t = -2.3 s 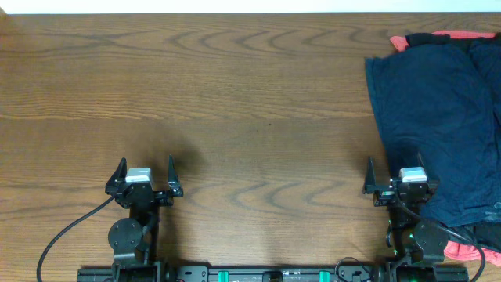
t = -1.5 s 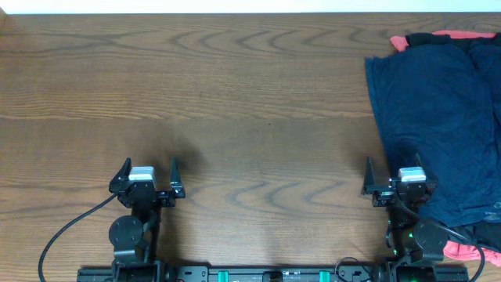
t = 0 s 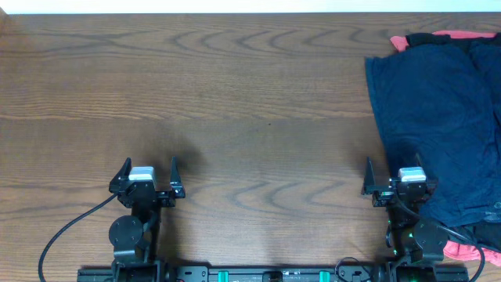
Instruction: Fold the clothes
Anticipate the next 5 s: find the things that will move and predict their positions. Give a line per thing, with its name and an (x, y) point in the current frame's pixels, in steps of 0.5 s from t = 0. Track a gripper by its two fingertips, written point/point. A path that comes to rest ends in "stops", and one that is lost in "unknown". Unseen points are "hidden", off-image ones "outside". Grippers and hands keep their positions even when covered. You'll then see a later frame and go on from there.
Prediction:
navy blue shorts: (440, 133) (440, 133) (440, 133) (440, 133) (440, 133) (440, 133) (440, 133) (440, 133) (439, 128) (402, 132) (388, 133)
robot's left gripper: (132, 159)/(174, 159) (132, 160)/(174, 159) (135, 151)/(176, 150) (148, 143)/(187, 141) (149, 142)/(188, 140) (149, 142)/(188, 140) (149, 142)/(188, 140) (149, 142)/(188, 140) (149, 142)/(188, 140) (148, 140)/(188, 138) (155, 135)/(193, 135)
robot's right gripper: (369, 158)/(414, 154) (369, 157)/(413, 155) (372, 152)/(417, 151) (373, 142)/(417, 142) (394, 168)/(437, 180) (394, 186)/(433, 197) (404, 204)/(434, 215) (421, 211)/(421, 211) (415, 129)/(415, 129) (300, 124)/(300, 124) (279, 107)/(295, 100)

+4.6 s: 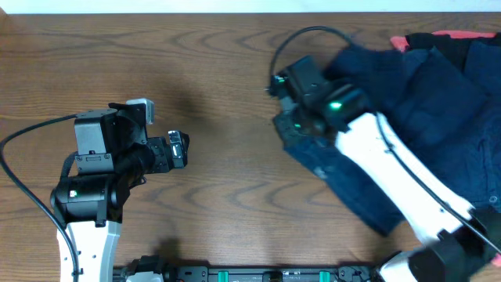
navy blue shorts: (393, 133) (386, 133) (379, 132) (373, 132) (373, 132) (350, 132) (290, 127) (248, 121) (225, 118) stops
robot's left gripper: (148, 139)/(188, 138) (161, 130)/(199, 131) (221, 116)/(252, 122) (241, 135)/(270, 139) (258, 137)/(272, 140) (242, 135)/(243, 135) (133, 88)/(155, 81) (162, 166)/(191, 148) (171, 206)/(197, 179) (182, 218)/(198, 191) (185, 216)/(200, 185)
robot's right gripper: (285, 123)/(286, 123) (298, 98)/(316, 93) (383, 100)/(406, 103) (391, 104)/(413, 108) (391, 106)/(413, 110) (394, 109)/(416, 113) (395, 110)/(418, 113) (387, 114)/(414, 117) (380, 115)/(407, 118) stops

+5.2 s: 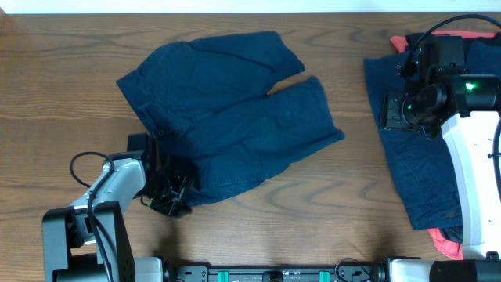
navy blue shorts: (225, 118) (225, 119) (224, 124) (223, 125) (222, 127) (226, 129) (237, 124) (239, 114) (228, 114) stops
robot's left gripper: (190, 208)/(197, 192) (192, 205)/(192, 205) (191, 211)/(191, 210) (191, 211)/(191, 210) (191, 217)/(192, 216) (190, 219)/(191, 218) (173, 159)/(174, 159) (164, 137)/(165, 136) (159, 132)/(160, 131) (127, 133)/(145, 105) (159, 122)/(182, 102)
robot's right gripper: (380, 116)/(407, 119) (374, 118)/(399, 121) (327, 143)/(348, 150) (314, 156)/(331, 169) (324, 155)/(324, 155) (343, 138)/(343, 138) (348, 76)/(348, 76) (295, 44)/(295, 44) (264, 39)/(264, 39) (260, 39)/(291, 38) (286, 73)/(314, 78)

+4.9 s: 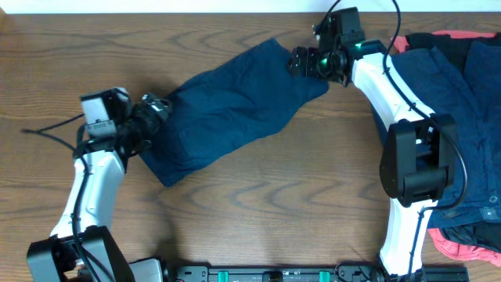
navy blue shorts: (229, 110) (227, 110) (225, 110) (218, 116) (206, 125) (199, 131) (198, 133) (198, 133) (219, 134) (240, 135) (252, 135)
robot's left gripper: (154, 125)/(174, 103) (141, 112)/(167, 93) (119, 124)/(143, 101) (128, 120)/(148, 102) (141, 135)/(141, 135) (128, 165)/(129, 164) (128, 178)/(134, 166) (128, 178)/(134, 166) (130, 168)/(135, 160) (136, 172)/(155, 143) (155, 193)/(176, 164)
robot's right gripper: (287, 69)/(316, 73) (283, 72)/(312, 75) (273, 84)/(303, 82) (271, 90)/(302, 85) (273, 90)/(305, 85) (274, 89)/(306, 84) (270, 76)/(301, 71) (254, 81)/(279, 78) (278, 92)/(278, 92) (314, 88)/(350, 93) (320, 88)/(357, 94)

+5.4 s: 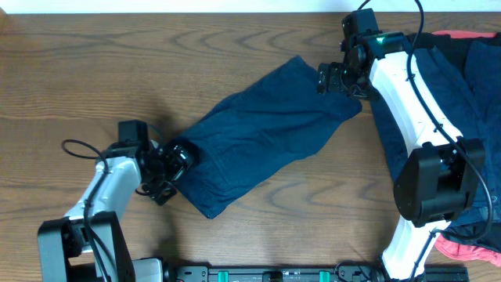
navy blue shorts: (262, 135) (261, 128) (246, 118) (231, 107) (225, 119) (230, 120) (239, 115) (246, 108) (252, 109) (256, 107) (258, 106)
robot's left gripper: (177, 189)/(199, 163) (198, 180)/(199, 179) (181, 126)/(182, 125) (177, 105)/(178, 104) (191, 88)/(192, 87) (193, 87)/(193, 86) (203, 80)/(203, 79) (226, 67)/(227, 67) (257, 75)/(257, 74) (279, 85)/(288, 79) (235, 63)/(249, 52)
robot's right gripper: (321, 88)/(358, 94) (321, 86)/(356, 86) (299, 89)/(299, 89) (242, 118)/(242, 118) (201, 150)/(201, 150) (232, 117)/(232, 117) (290, 110)/(290, 110) (288, 122)/(288, 122) (288, 122)/(288, 122) (288, 122)/(288, 122) (294, 118)/(299, 118)

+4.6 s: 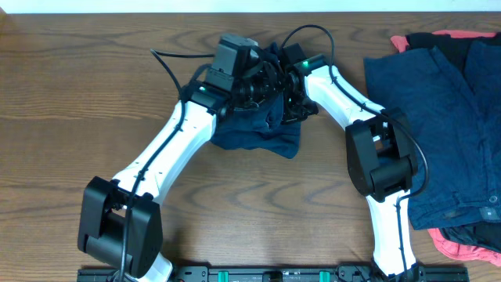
navy blue shorts: (257, 107) (258, 105) (259, 107) (257, 114) (260, 122) (266, 130) (270, 135) (270, 132) (271, 123) stops
robot's left gripper: (277, 86)/(287, 79) (219, 58)/(233, 48) (208, 71)/(224, 63) (211, 114)/(226, 105) (219, 163)/(232, 157) (200, 126)/(235, 116) (194, 87)/(223, 81) (210, 134)/(227, 127) (219, 145)/(227, 143) (199, 88)/(226, 83) (226, 102)/(246, 94)
robot's right gripper: (287, 122)/(288, 121) (303, 106)/(310, 106) (308, 87)/(321, 87) (280, 123)/(288, 123) (303, 142)/(303, 142) (323, 106)/(328, 106) (319, 117)/(325, 117) (304, 153)/(308, 152) (319, 118)/(324, 118) (320, 118)/(326, 117) (322, 122)/(328, 121)

